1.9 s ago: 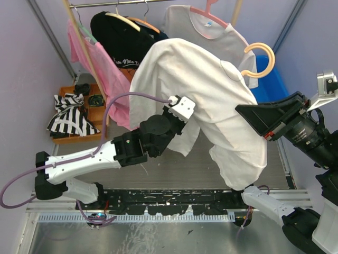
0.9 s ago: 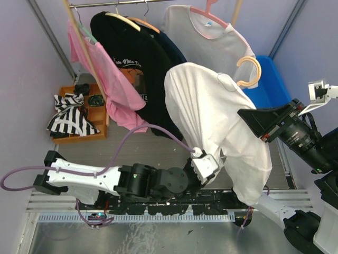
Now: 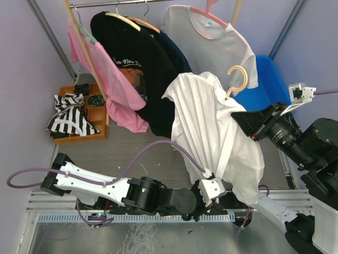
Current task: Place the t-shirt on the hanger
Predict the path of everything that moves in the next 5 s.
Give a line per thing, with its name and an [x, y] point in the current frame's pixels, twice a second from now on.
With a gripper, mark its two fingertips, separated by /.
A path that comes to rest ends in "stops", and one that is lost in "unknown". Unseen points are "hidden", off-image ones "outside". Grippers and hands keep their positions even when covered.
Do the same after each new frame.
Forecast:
white t-shirt: [215, 135] [210, 135] [205, 135] [200, 136] [195, 139] [190, 141] [185, 144] [180, 146] [175, 149] [170, 151] [165, 153]
beige hanger: [222, 101] [214, 102] [207, 103] [201, 103] [195, 104] [190, 105] [185, 105] [180, 106] [175, 107] [169, 107] [164, 108]
robot's left gripper: [218, 204]/[218, 204] [167, 151]/[178, 162] [186, 107]/[203, 125] [202, 81]/[221, 94] [211, 80]/[228, 89] [215, 80]/[231, 88] [225, 84]/[227, 85] [208, 95]/[210, 97] [174, 107]/[174, 110] [161, 111]/[161, 115] [160, 111]/[159, 115]
robot's right gripper: [232, 110]/[235, 109] [226, 107]/[229, 106] [213, 111]/[216, 110] [213, 114]/[215, 113] [211, 115]/[214, 114] [209, 114]/[211, 113] [210, 114]/[213, 113] [210, 130]/[220, 122] [210, 141]/[219, 133] [197, 118]/[206, 112] [183, 108]/[190, 101]

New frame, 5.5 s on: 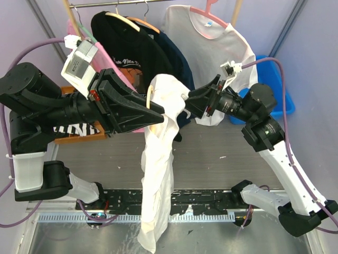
white t-shirt: [160, 156] [161, 153] [163, 151] [164, 148] [166, 145] [167, 143] [169, 140] [170, 137] [172, 135] [173, 132] [175, 129]
beige hanger: [158, 108] [158, 105] [157, 102] [156, 98] [155, 95] [154, 91] [153, 88] [152, 85] [151, 81] [150, 78] [149, 74]
robot's left gripper: [163, 112]/[162, 116] [163, 111]/[163, 114] [163, 111]/[163, 114] [163, 111]/[162, 114] [165, 112]/[165, 115] [164, 114]/[164, 117] [164, 118]/[163, 121] [156, 117]/[156, 120] [147, 104]/[147, 107] [157, 85]/[159, 88] [168, 57]/[171, 59]
robot's right gripper: [179, 102]/[185, 94] [182, 107]/[189, 96] [186, 107]/[194, 95] [179, 100]/[182, 96] [180, 96]/[181, 96] [190, 72]/[191, 71] [175, 49]/[175, 49] [166, 70]/[175, 62] [184, 89]/[195, 79] [202, 158]/[198, 140] [203, 161]/[200, 142]

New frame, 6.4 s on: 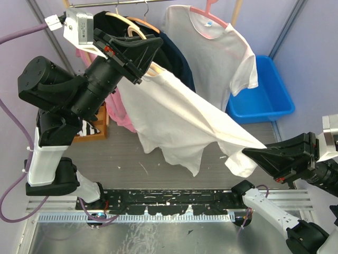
white t-shirt: [180, 122] [182, 125] [183, 128] [185, 132] [187, 135] [187, 135] [187, 135] stops
beige hanger: [147, 65] [158, 71] [169, 78] [180, 85] [191, 91] [191, 92] [190, 93] [189, 92] [188, 91] [187, 90] [186, 89]
robot's left gripper: [154, 35]/[157, 37] [159, 37]/[162, 38] [179, 48]/[182, 50] [206, 68]/[208, 70] [210, 72]/[213, 74] [209, 71]/[212, 73] [208, 71]/[211, 72] [205, 68]/[208, 70] [203, 67]/[206, 69] stops
robot's right gripper: [242, 145]/[243, 144] [261, 148]/[262, 148] [257, 143]/[268, 117] [209, 100]/[223, 86] [200, 104]/[212, 95] [212, 114]/[217, 109] [218, 116]/[218, 116] [226, 127]/[226, 127] [230, 131]/[230, 131] [228, 136]/[242, 120] [204, 119]/[219, 108]

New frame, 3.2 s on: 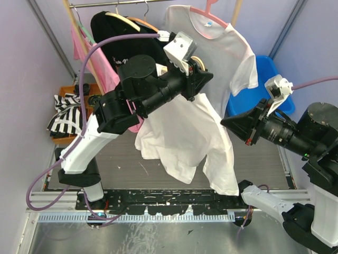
white t-shirt: [186, 135] [186, 135] [186, 135] [185, 133] [185, 133] [188, 133] [197, 146] [200, 185] stops
beige hanger: [190, 93] [189, 92] [188, 91] [186, 89] [186, 89] [193, 92] [199, 110] [210, 171] [214, 175] [217, 177] [217, 177]
robot's left gripper: [207, 70]/[210, 72] [204, 68]/[207, 69] [203, 67]/[206, 69] [202, 66]/[205, 68] [202, 66]/[205, 68] [209, 69]/[212, 71] [199, 76]/[205, 81] [127, 62]/[132, 67] [178, 121]/[184, 126] [225, 165]/[231, 170] [241, 172]/[248, 177]
robot's right gripper: [220, 119]/[221, 119] [228, 130]/[228, 130] [231, 134]/[233, 132] [215, 124]/[230, 111] [201, 120]/[215, 109] [200, 119]/[208, 113] [214, 123]/[223, 114] [227, 113]/[227, 113] [211, 127]/[220, 124] [239, 108]/[260, 112] [249, 108]/[270, 113]

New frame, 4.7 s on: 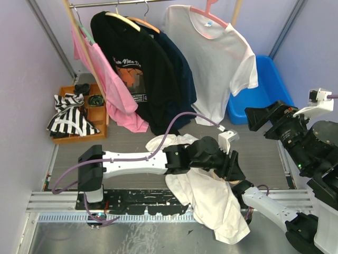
white t-shirt: [200, 187] [200, 187] [200, 187] [199, 186] [194, 173] [192, 150] [190, 134] stops
beige hanger: [217, 177] [217, 177] [217, 177] [216, 176] [209, 155] [202, 120] [199, 99] [199, 99] [201, 99] stops
robot's left gripper: [238, 172]/[244, 177] [237, 176]/[244, 181] [236, 177]/[244, 181] [242, 178]/[242, 179] [230, 162]/[230, 162] [226, 111]/[226, 111] [225, 97]/[225, 97] [223, 93]/[223, 93] [224, 91]/[224, 91] [227, 91]/[227, 91] [227, 92]/[227, 92]
robot's right gripper: [246, 107]/[267, 112] [250, 109]/[271, 114] [252, 111]/[272, 116] [251, 113]/[271, 117] [264, 113]/[284, 116] [274, 115]/[292, 115] [233, 111]/[248, 105] [220, 116]/[231, 110] [218, 119]/[220, 117] [220, 125]/[225, 121] [222, 124]/[223, 123]

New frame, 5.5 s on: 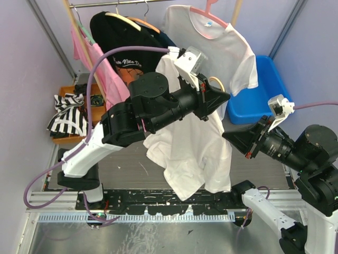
white t-shirt: [189, 133] [190, 135] [190, 135] [190, 135] [189, 134] [190, 132] [191, 131] [192, 130] [194, 133] [202, 138] [214, 143]
beige hanger: [202, 101] [203, 101] [202, 101] [200, 99] [198, 97] [199, 94] [201, 91] [204, 90] [210, 93] [220, 96] [232, 98]
robot's left gripper: [226, 92]/[226, 92] [227, 90]/[227, 90] [226, 90]/[226, 90] [220, 88]/[220, 88] [220, 87]/[220, 87] [219, 82]/[219, 82] [222, 79]/[222, 79] [222, 78]/[222, 78] [221, 80]/[222, 80] [204, 78]/[210, 81] [150, 74]/[157, 77]
robot's right gripper: [222, 131]/[223, 131] [226, 145]/[226, 144] [231, 150]/[231, 150] [232, 154]/[238, 148] [224, 133]/[240, 124] [214, 130]/[229, 123] [210, 126]/[224, 121] [213, 122]/[220, 119] [213, 125]/[216, 124] [221, 129]/[224, 127] [232, 128]/[235, 127]

